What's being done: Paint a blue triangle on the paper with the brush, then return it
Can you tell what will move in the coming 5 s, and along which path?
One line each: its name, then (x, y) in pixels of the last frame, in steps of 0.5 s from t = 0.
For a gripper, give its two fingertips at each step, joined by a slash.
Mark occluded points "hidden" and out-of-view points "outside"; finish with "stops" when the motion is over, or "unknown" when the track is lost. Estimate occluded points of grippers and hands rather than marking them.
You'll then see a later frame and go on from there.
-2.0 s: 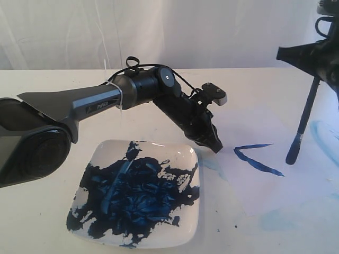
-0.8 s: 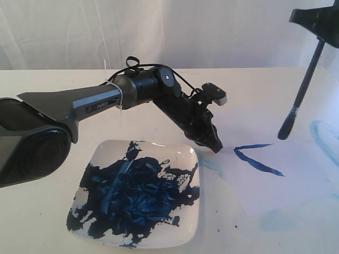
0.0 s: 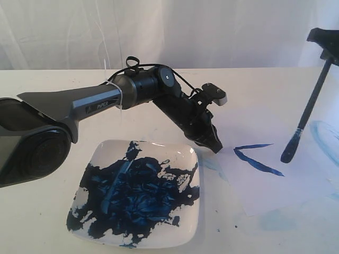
black paintbrush: (315, 95) (338, 60) (327, 79) (315, 89) (307, 99) (304, 105) (304, 104) (304, 103) (302, 107) (302, 104) (302, 99)
robot's right gripper: (324, 56)/(330, 59) outside outside (322, 47)/(330, 48) (309, 62)/(316, 63) (309, 68)/(316, 69) (308, 67)/(315, 68) (308, 67)/(315, 68) (307, 73)/(314, 73) (307, 66)/(314, 67) (308, 68)/(314, 69)

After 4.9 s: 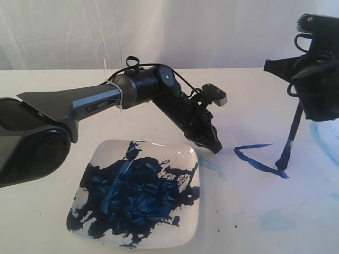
black paintbrush: (302, 101) (301, 92) (299, 83) (296, 77) (308, 69) (301, 75) (283, 80) (266, 84) (267, 84) (274, 79) (286, 78)
robot's right gripper: (307, 68)/(313, 69) (304, 58)/(311, 59) (302, 55)/(308, 56) (300, 51)/(307, 53) (316, 42)/(323, 44) (317, 36)/(324, 38) (281, 43)/(287, 44) (273, 53)/(278, 55) (274, 54)/(279, 55) (277, 51)/(284, 52) (287, 50)/(294, 50)

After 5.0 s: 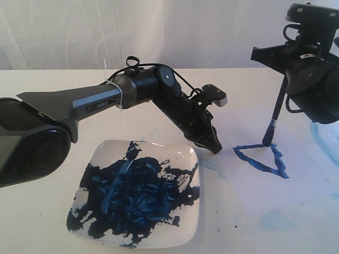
black paintbrush: (286, 78) (285, 79) (289, 79) (294, 78) (303, 69) (306, 63) (292, 72) (243, 82) (194, 85) (176, 103) (167, 124)
robot's left gripper: (226, 148)/(227, 149) (226, 148)/(227, 149) (226, 148)/(227, 149) (226, 148)/(227, 149) (226, 148)/(227, 149) (207, 98)/(208, 99) (141, 62)/(142, 62) (34, 55)/(36, 56) outside (4, 182)/(5, 183) (4, 181)/(5, 183)
robot's right gripper: (287, 50)/(294, 50) (288, 51)/(294, 51) (291, 52)/(298, 52) (296, 49)/(302, 50) (309, 35)/(316, 36) (323, 18)/(330, 20) (317, 2)/(324, 4) (261, 28)/(266, 31) (203, 40)/(208, 44) (179, 70)/(183, 74) (177, 99)/(180, 103)

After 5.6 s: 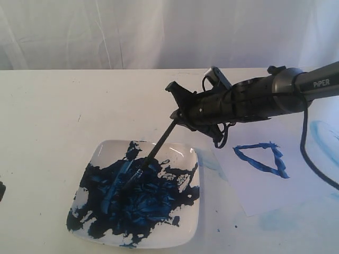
black paintbrush: (155, 150) (152, 153) stops
robot's left gripper: (5, 181)/(6, 183) (5, 181)/(7, 183) (5, 181)/(7, 183) (4, 194)/(5, 196) (6, 211)/(8, 213) (6, 211)/(8, 212) outside outside outside outside outside
robot's right gripper: (172, 117)/(175, 121) (168, 125)/(175, 132) (197, 85)/(199, 86) (331, 104)/(332, 104) outside outside outside outside outside outside outside

